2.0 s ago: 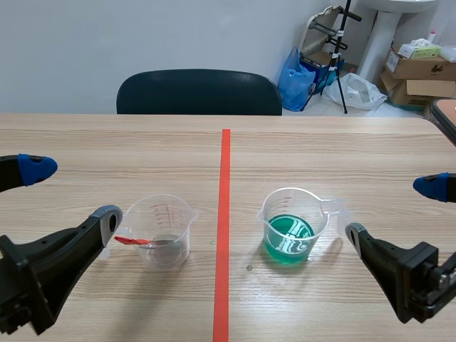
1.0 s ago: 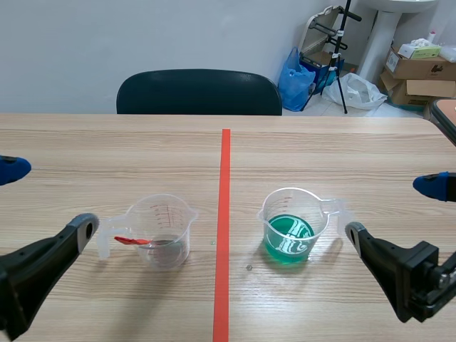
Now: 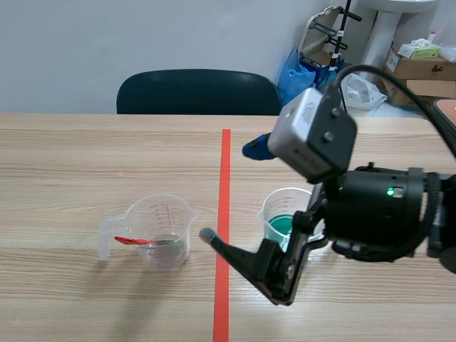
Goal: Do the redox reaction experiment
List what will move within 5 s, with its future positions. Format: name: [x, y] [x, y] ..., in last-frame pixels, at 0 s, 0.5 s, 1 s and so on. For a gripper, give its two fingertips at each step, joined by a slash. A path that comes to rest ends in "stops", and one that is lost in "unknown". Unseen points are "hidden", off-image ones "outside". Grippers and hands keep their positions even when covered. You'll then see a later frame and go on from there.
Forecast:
metal plate with red tab: [149, 242] [149, 242] [152, 236] [155, 217] [159, 188] [148, 150] [133, 118] stops
robot's right gripper: [209, 230]/[247, 154] [150, 264]/[180, 182] [134, 229]/[157, 172] [147, 195]/[147, 193] [161, 149]/[162, 148] [131, 89]/[132, 88] [117, 48]/[118, 47] stops

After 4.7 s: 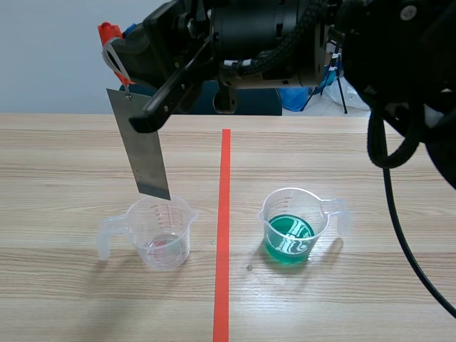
metal plate with red tab: [133, 118] [133, 118] [133, 118] [133, 118] [133, 118] [186, 118] [265, 124] [308, 133] [314, 134] stops
robot's right gripper: [117, 48]/[118, 47] [117, 48]/[118, 47] [117, 48]/[118, 47] [117, 48]/[118, 47] [117, 48]/[118, 47] [156, 53]/[157, 52] [284, 59]/[285, 58] [323, 72]/[324, 71] [333, 72]/[333, 71] stops

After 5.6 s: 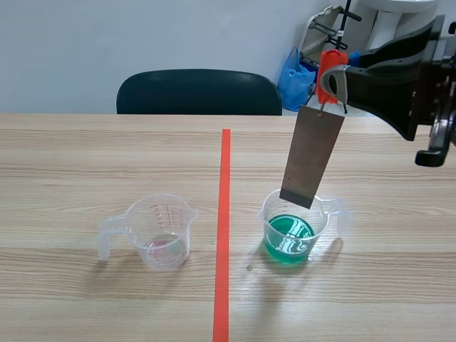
robot's left gripper: outside outside outside outside outside outside outside [110, 170]/[110, 170] [208, 174]/[208, 174] [241, 181]/[241, 181] [238, 179]/[238, 179]

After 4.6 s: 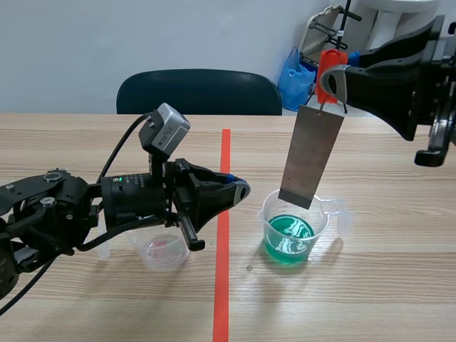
robot's left gripper: [240, 180]/[240, 180] [232, 178]/[232, 178] [38, 166]/[38, 166] outside outside outside outside outside stops

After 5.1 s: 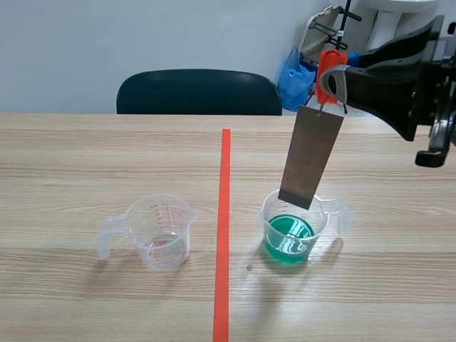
metal plate with red tab: [315, 135] [315, 135] [315, 135] [314, 135] [306, 151] [304, 184] [301, 192] stops
robot's right gripper: [332, 73]/[333, 72] [332, 73]/[333, 72] [332, 73]/[333, 72] [332, 74]/[333, 73] [324, 95]/[324, 94] [313, 140]/[314, 139] [306, 156]/[307, 156] stops

